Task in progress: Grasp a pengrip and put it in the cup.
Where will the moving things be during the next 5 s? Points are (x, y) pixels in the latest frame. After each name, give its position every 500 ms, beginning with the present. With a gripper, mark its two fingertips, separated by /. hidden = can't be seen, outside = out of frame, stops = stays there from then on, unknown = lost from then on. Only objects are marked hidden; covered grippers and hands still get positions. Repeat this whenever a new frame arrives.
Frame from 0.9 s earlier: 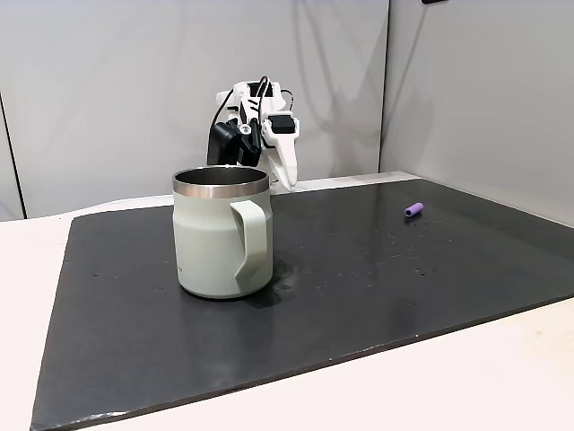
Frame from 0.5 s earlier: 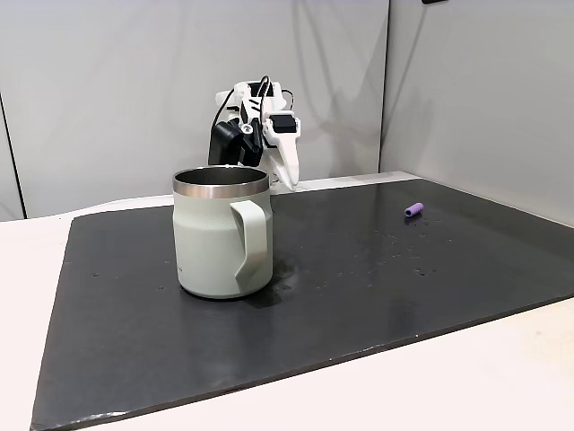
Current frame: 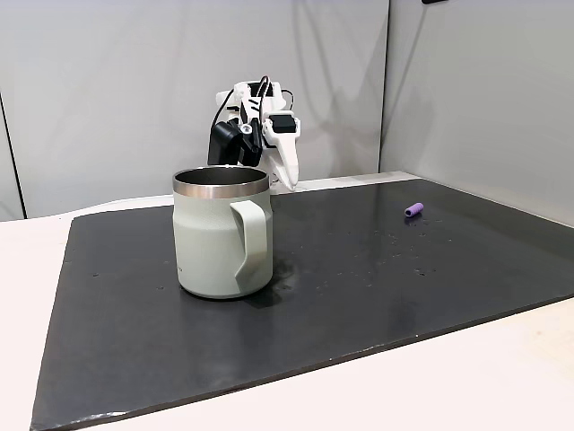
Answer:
purple pen grip: (413, 210) (413, 210) (413, 210) (413, 210) (413, 210) (413, 210) (413, 210) (413, 210) (415, 202) (416, 194) (417, 186)
white robot gripper: (295, 185)/(293, 190) (309, 158)/(306, 165) (353, 122)/(350, 129) (394, 114)/(389, 120) (414, 149)/(408, 154) (416, 183)/(409, 184) (429, 191)/(411, 190) (432, 206)/(404, 200) (428, 201)/(405, 196) (424, 196)/(407, 192) (420, 191)/(409, 189)

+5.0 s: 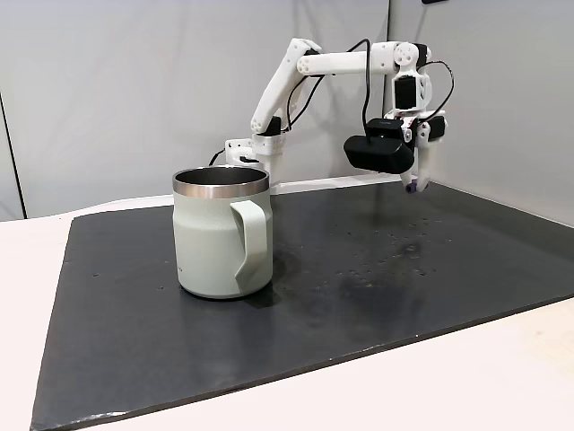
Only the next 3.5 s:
purple pen grip: (417, 186) (405, 132) (363, 91) (273, 65) (232, 97) (216, 142) hidden hidden
white robot gripper: (420, 191)/(409, 189) (405, 135)/(394, 136) (361, 93)/(352, 96) (266, 65)/(265, 75) (222, 98)/(227, 108) (205, 144)/(213, 151) (206, 150)/(215, 164) (204, 148)/(215, 166)

